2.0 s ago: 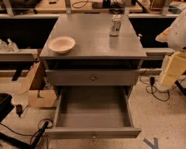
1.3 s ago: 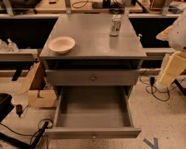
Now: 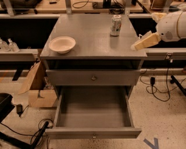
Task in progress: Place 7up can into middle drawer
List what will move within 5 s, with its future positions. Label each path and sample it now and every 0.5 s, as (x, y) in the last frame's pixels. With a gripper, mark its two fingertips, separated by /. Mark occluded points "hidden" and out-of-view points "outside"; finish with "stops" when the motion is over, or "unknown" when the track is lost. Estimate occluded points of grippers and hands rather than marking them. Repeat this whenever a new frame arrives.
robot gripper with yellow fingers: (132, 48)/(138, 39) (127, 43)/(133, 34) (121, 38)/(127, 29) (116, 34)/(121, 24) (111, 30)/(116, 21) (109, 28)/(114, 19) (105, 26)/(111, 18) (106, 24)/(112, 19) (107, 22)/(113, 19) (107, 22)/(113, 19) (108, 19)/(114, 16)

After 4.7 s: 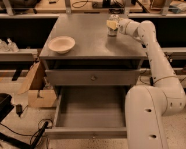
silver 7up can: (113, 25) (115, 21) (124, 14) (130, 12) (120, 35) (110, 57) (106, 65) (98, 82) (92, 91) (87, 94) (76, 99)
robot gripper with yellow fingers: (107, 22)/(112, 19) (108, 18)/(115, 14) (117, 10)/(125, 7) (122, 8)/(132, 3) (112, 33)/(121, 26) (102, 57)/(110, 48) (98, 65)/(106, 56) (90, 82)/(97, 73) (84, 92)/(90, 83) (79, 95)/(85, 86) (69, 101)/(74, 92)

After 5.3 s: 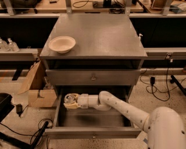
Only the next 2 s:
silver 7up can: (70, 102) (72, 103) (74, 104) stops
robot gripper with yellow fingers: (64, 105)/(68, 95) (67, 105)/(71, 96) (69, 105)/(73, 97) (70, 106)/(73, 97) (68, 108)/(72, 97)

